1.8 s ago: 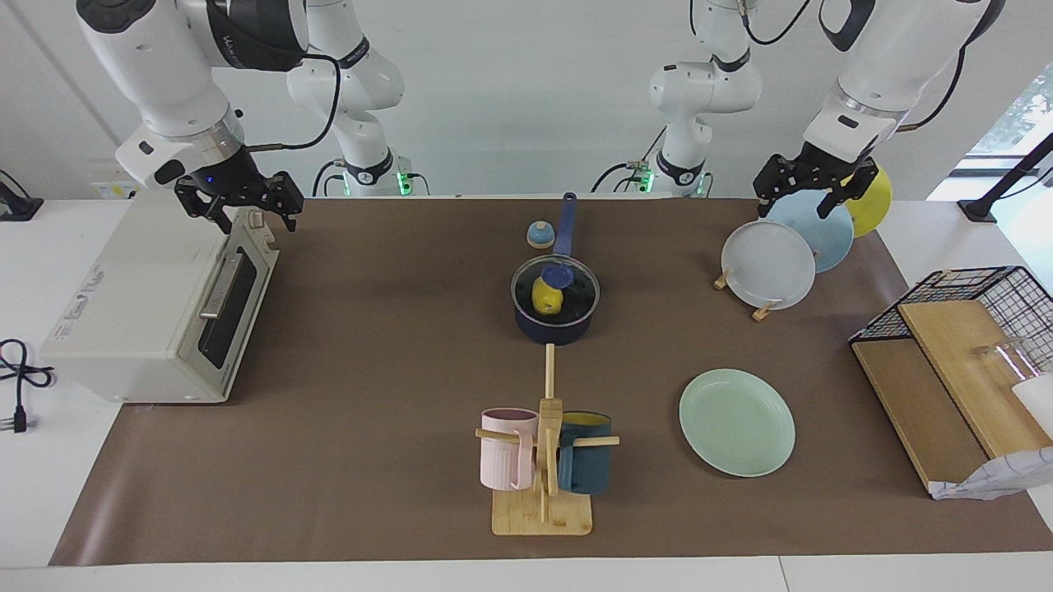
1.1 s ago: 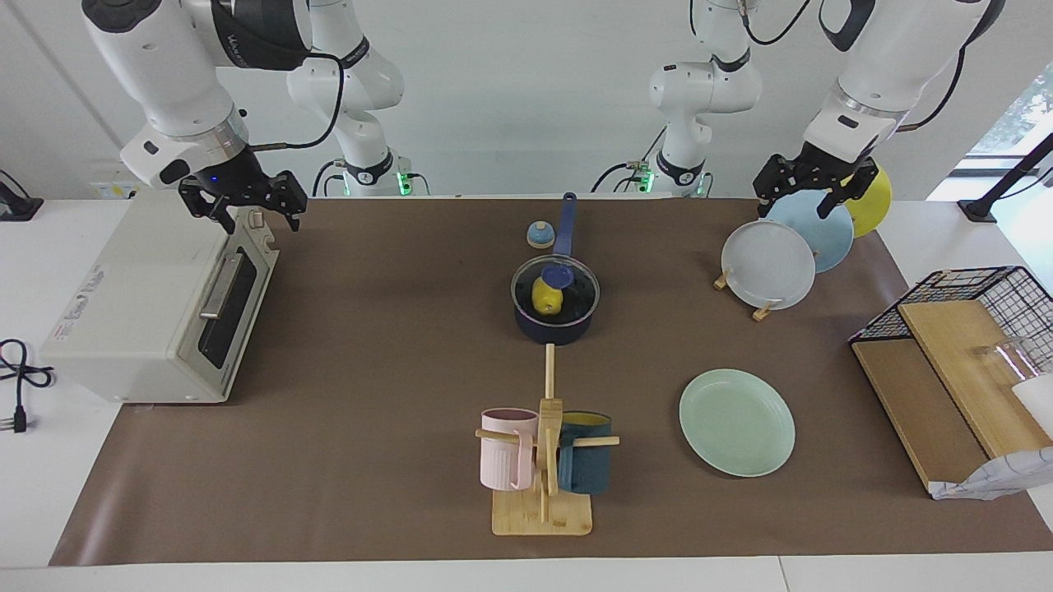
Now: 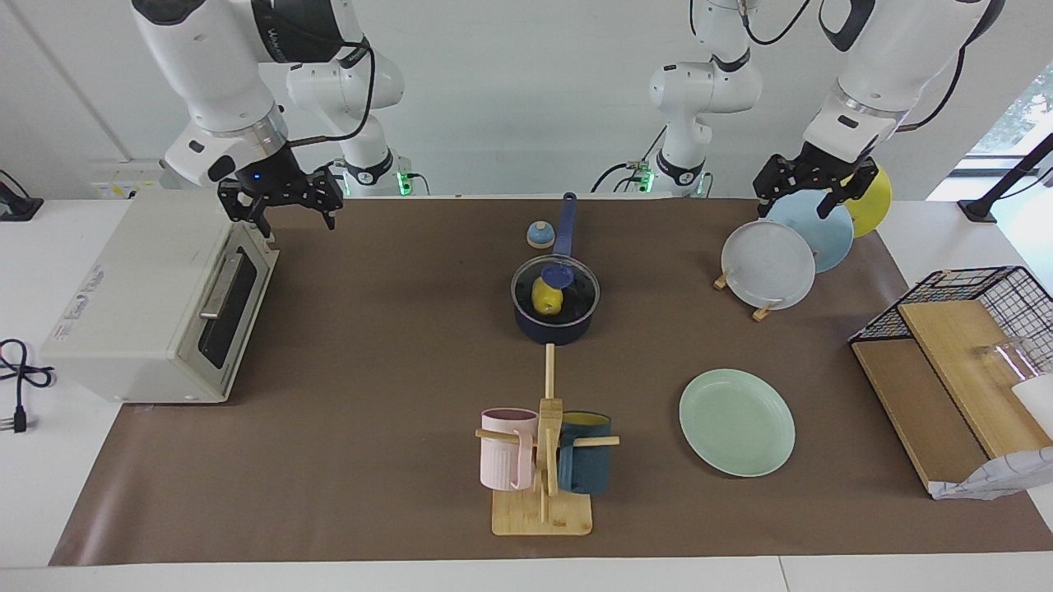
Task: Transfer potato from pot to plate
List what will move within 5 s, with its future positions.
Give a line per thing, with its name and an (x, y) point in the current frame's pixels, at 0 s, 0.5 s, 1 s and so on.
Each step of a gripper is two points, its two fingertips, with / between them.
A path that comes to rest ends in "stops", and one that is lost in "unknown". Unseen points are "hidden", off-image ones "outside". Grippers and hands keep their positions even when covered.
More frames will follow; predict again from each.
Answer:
glass lid with blue knob: (555, 289) (555, 289) (555, 289) (555, 289) (555, 289) (555, 289) (555, 289) (555, 289) (545, 288) (516, 290) (402, 329)
robot's left gripper: (766, 213)/(822, 212) (766, 213)/(822, 212) (766, 213)/(822, 213) (769, 216)/(825, 216) (770, 217)/(826, 217) (771, 217)/(827, 217) (768, 219)/(823, 219) (764, 220)/(819, 220) (765, 220)/(821, 220) (763, 220)/(818, 220) (691, 228)/(743, 222)
robot's right gripper: (271, 232)/(331, 225) (362, 241)/(420, 236) (464, 262)/(518, 261) (526, 251)/(577, 250) (541, 264)/(590, 265) (540, 277)/(587, 277) (537, 282)/(582, 282) (541, 282)/(574, 282) (541, 282)/(573, 282) (503, 278)/(539, 277) (382, 320)/(420, 315)

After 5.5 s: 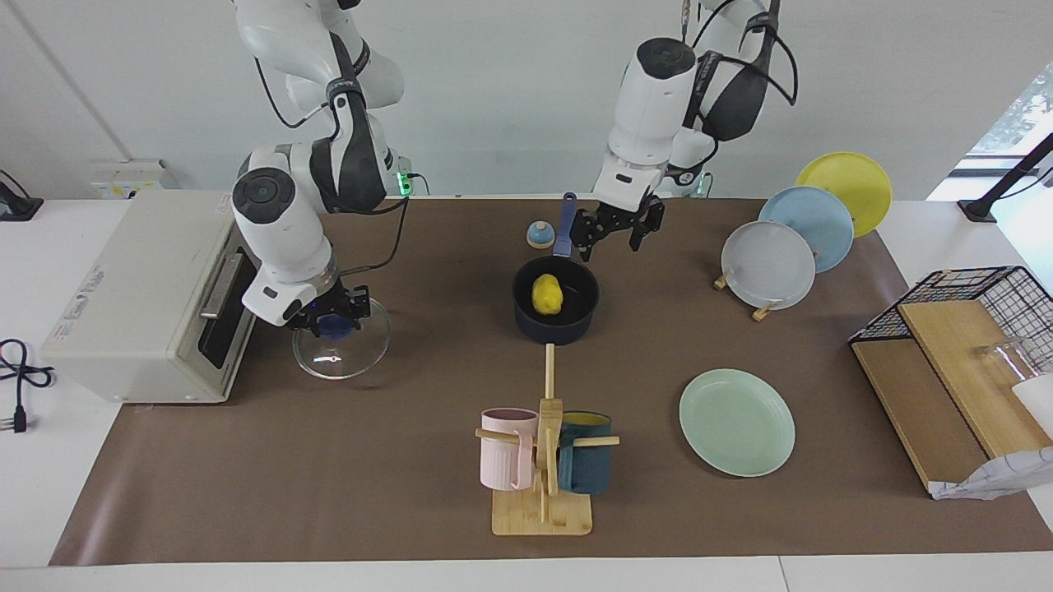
yellow potato: (546, 294) (546, 294) (546, 294) (547, 295) (548, 296) (551, 296) (556, 296) (558, 294) (576, 280) (677, 292) (750, 359)
robot's left gripper: (587, 259)/(632, 249) (547, 302)/(588, 289) (538, 304)/(578, 291) (537, 301)/(576, 288) (536, 301)/(574, 288) (537, 302)/(572, 290) (542, 302)/(567, 294) (544, 301)/(569, 293) (564, 285)/(590, 275) (671, 299)/(700, 289) (743, 368)/(773, 362)
robot's right gripper: (321, 333)/(357, 326) (327, 331)/(360, 325) (325, 331)/(358, 325) (316, 329)/(359, 322) (284, 298)/(338, 290) (252, 248)/(310, 244) (242, 241)/(302, 238) (237, 237)/(296, 234) (228, 230)/(288, 228) stops

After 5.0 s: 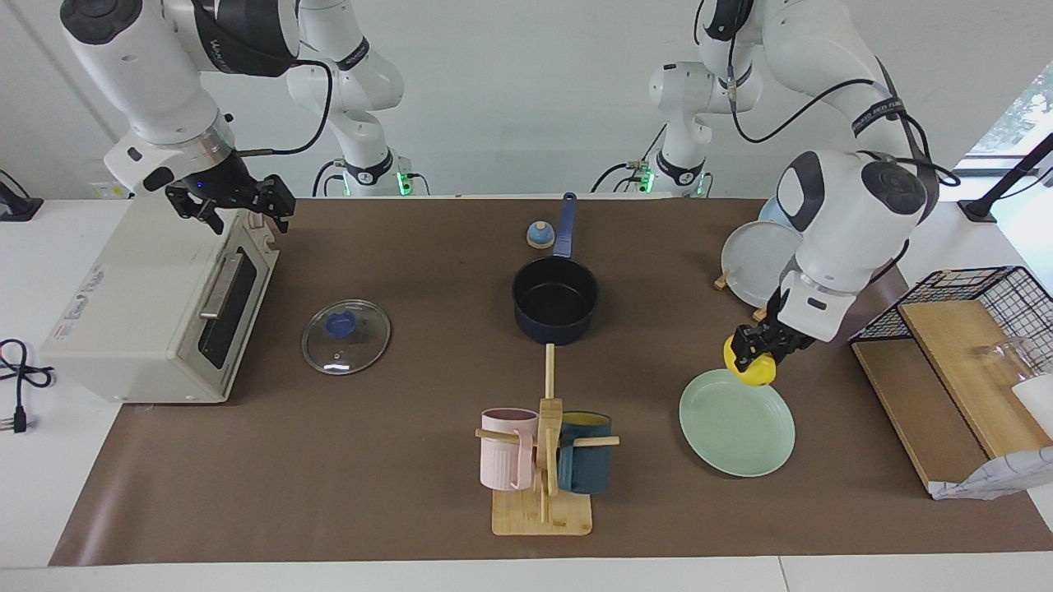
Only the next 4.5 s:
yellow potato: (750, 359) (751, 402) (747, 415) stops
robot's left gripper: (743, 367)/(773, 361) (746, 412)/(777, 410) (735, 418)/(766, 417) (729, 416)/(776, 414) (754, 389)/(805, 385) (811, 283)/(866, 276) (787, 224)/(842, 218) (783, 227)/(838, 221) (770, 221)/(824, 218) (763, 221)/(818, 217)

